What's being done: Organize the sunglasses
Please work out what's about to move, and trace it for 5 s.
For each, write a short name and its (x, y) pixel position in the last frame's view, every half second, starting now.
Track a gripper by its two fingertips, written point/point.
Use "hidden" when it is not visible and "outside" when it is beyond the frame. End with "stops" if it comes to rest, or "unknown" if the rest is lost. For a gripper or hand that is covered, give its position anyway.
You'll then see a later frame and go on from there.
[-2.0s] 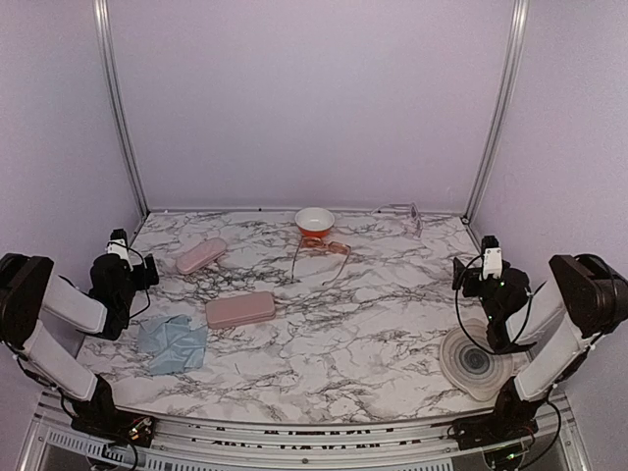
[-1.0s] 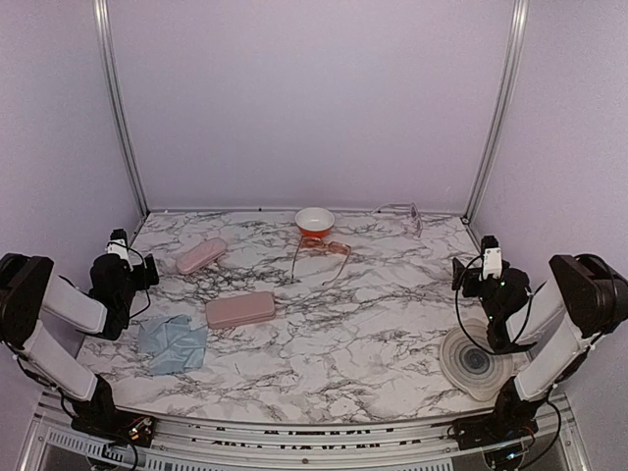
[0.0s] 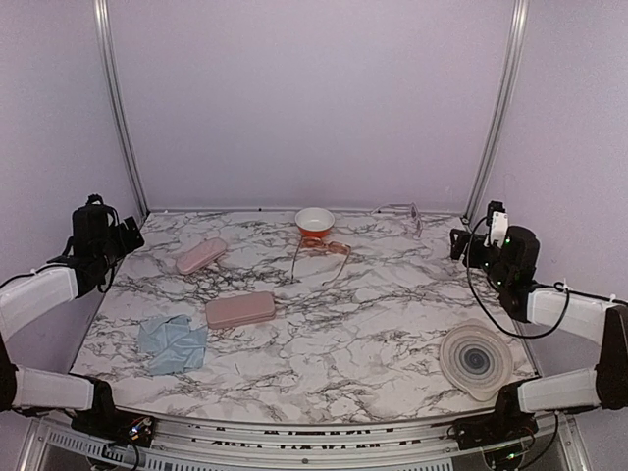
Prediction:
pink rectangular glasses case: (240, 309) (240, 309) (240, 309) (240, 309) (240, 309) (247, 307) (255, 300) (264, 290) (273, 280) (281, 265) (283, 256)
robot's left gripper: (103, 241)/(135, 225) (167, 249)/(197, 255) (219, 268)/(236, 292) (221, 292)/(234, 320) (218, 294)/(231, 323) (225, 302)/(234, 323) (233, 300)/(247, 317) (240, 299)/(257, 309) (259, 297)/(272, 301) (272, 283)/(279, 286) (279, 277)/(280, 282)
robot's right gripper: (452, 231)/(483, 237) (446, 244)/(476, 249) (438, 241)/(469, 243) (393, 274)/(426, 268) (381, 277)/(415, 269) (377, 278)/(408, 270) (377, 278)/(408, 271) (378, 260)/(406, 259) (335, 267)/(355, 266) (291, 270)/(311, 266) (286, 261)/(295, 255)

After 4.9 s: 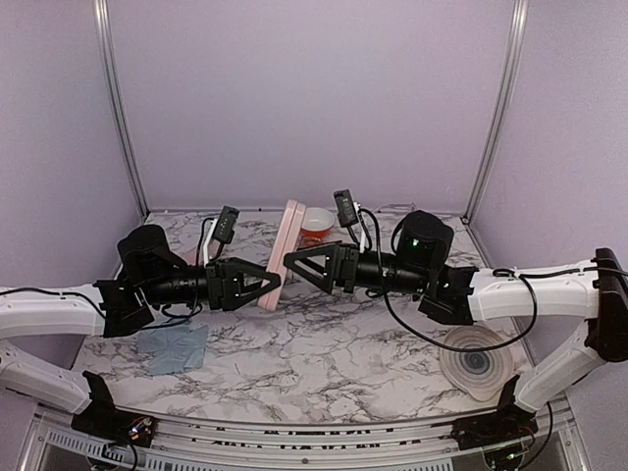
pink rectangular glasses case: (283, 255) (288, 262) (289, 269) (294, 280) (305, 273) (302, 271) (300, 270) (299, 271) stops
robot's left gripper: (278, 276)/(279, 281) (285, 282)/(285, 289) (283, 289)/(284, 299) (270, 278)/(275, 293) (278, 270)/(283, 283) (291, 276)/(290, 291) (293, 276)/(292, 290) (293, 277)/(293, 292) (295, 276)/(295, 294) (295, 277)/(294, 294) (295, 281)/(294, 294)
robot's right gripper: (285, 260)/(296, 255) (289, 256)/(291, 252) (289, 263)/(292, 259) (293, 277)/(301, 270) (300, 270)/(314, 263) (300, 269)/(307, 260) (300, 266)/(304, 258) (300, 265)/(303, 257) (299, 268)/(298, 259) (298, 267)/(297, 257) (295, 263)/(296, 254)

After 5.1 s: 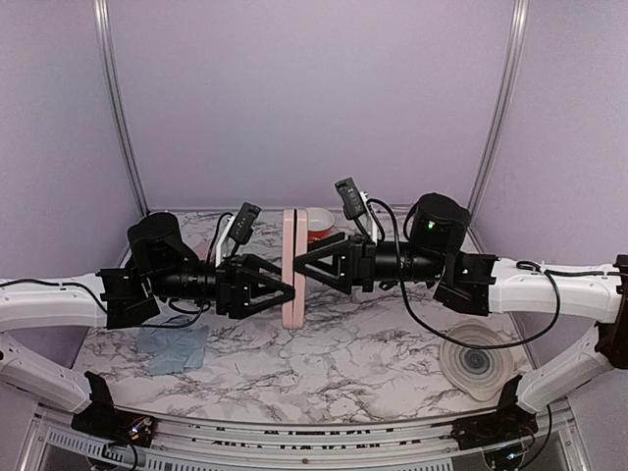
pink rectangular glasses case: (294, 269) (295, 269) (299, 274) (300, 281) (301, 283) (305, 283) (310, 283) (315, 285) (317, 279) (320, 278) (323, 278)
robot's left gripper: (295, 282)/(294, 294) (293, 280)/(296, 291) (290, 291)/(305, 298) (289, 293)/(307, 301) (287, 293)/(307, 301) (290, 292)/(311, 302) (292, 294)/(312, 304) (297, 295)/(315, 305) (298, 289)/(315, 298) (300, 289)/(315, 297) (304, 290)/(317, 298)
robot's right gripper: (295, 263)/(296, 254) (300, 262)/(309, 250) (309, 260)/(325, 253) (307, 272)/(328, 270) (309, 272)/(331, 271) (309, 277)/(329, 276) (315, 280)/(329, 278) (322, 280)/(331, 279) (331, 272)/(338, 271) (333, 272)/(340, 271) (339, 273)/(345, 272)

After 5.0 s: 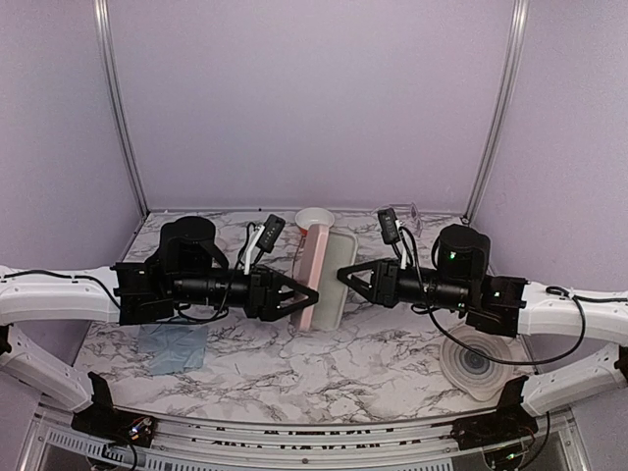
pink rectangular glasses case: (324, 278) (325, 268) (323, 264) (325, 263) (330, 260) (334, 256) (335, 254) (339, 252) (346, 251) (355, 259) (350, 300)
robot's left gripper: (305, 290)/(317, 298) (306, 282)/(316, 289) (305, 278)/(319, 284) (308, 280)/(320, 286) (316, 276)/(322, 280) (319, 272)/(320, 276) (319, 270)/(318, 274) (320, 269)/(318, 273) (311, 274)/(312, 278) (270, 273)/(297, 276) (208, 272)/(242, 269)
robot's right gripper: (340, 273)/(345, 271) (340, 275)/(354, 271) (342, 278)/(350, 274) (356, 276)/(366, 273) (347, 279)/(350, 276) (348, 273)/(348, 272) (349, 273)/(348, 270) (352, 271)/(351, 270) (361, 267)/(362, 266) (379, 266)/(382, 266) (364, 300)/(368, 299)

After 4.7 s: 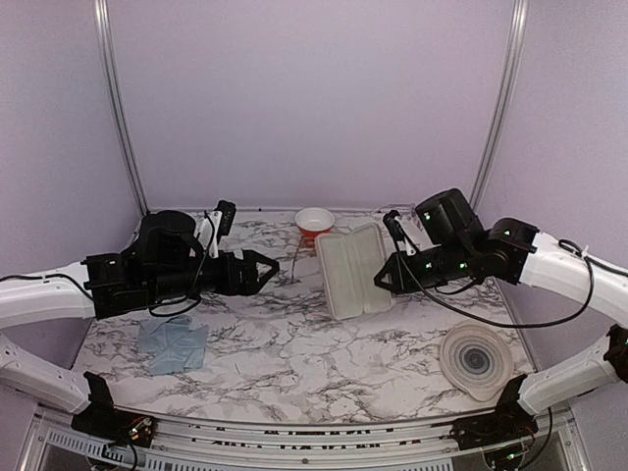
pink rectangular glasses case: (355, 271) (347, 315) (353, 329) stops
folded blue cleaning cloth: (179, 351) (179, 351) (179, 351) (179, 351) (179, 351) (179, 351) (179, 351) (179, 352) (181, 352) (209, 353) (237, 354)
robot's left gripper: (243, 265)/(277, 265) (201, 280)/(234, 280) (194, 295)/(226, 298) (196, 302)/(226, 306) (192, 330)/(217, 334) (189, 354)/(210, 358) (194, 354)/(210, 356) (194, 353)/(207, 354) (200, 354)/(204, 354) (210, 358)/(210, 358) (263, 348)/(263, 348)
robot's right gripper: (376, 280)/(380, 280) (365, 313)/(369, 311) (372, 323)/(376, 320) (367, 326)/(377, 315) (355, 289)/(378, 273) (369, 282)/(393, 271) (367, 286)/(391, 275) (364, 290)/(388, 278) (361, 294)/(384, 281) (362, 291)/(385, 279) (373, 283)/(396, 270)

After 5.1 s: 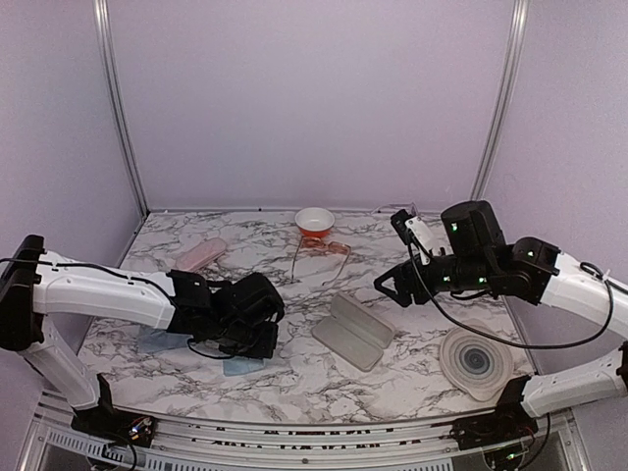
folded blue cleaning cloth: (243, 354) (260, 361) (277, 368) stops
robot's left gripper: (268, 348)/(268, 348) (294, 371)/(296, 372) (293, 362)/(315, 366) (233, 352)/(254, 358) (200, 365)/(218, 370) (216, 371)/(232, 376) (243, 368)/(257, 372) (248, 369)/(258, 373) (251, 371)/(252, 371) (253, 371)/(253, 371) (250, 374)/(250, 374)
robot's right gripper: (375, 284)/(398, 271) (379, 304)/(400, 292) (377, 314)/(395, 302) (337, 363)/(353, 343) (302, 377)/(316, 356) (306, 384)/(318, 363) (317, 384)/(329, 362) (318, 384)/(331, 362) (319, 380)/(332, 358) (307, 390)/(319, 372) (300, 395)/(311, 378)

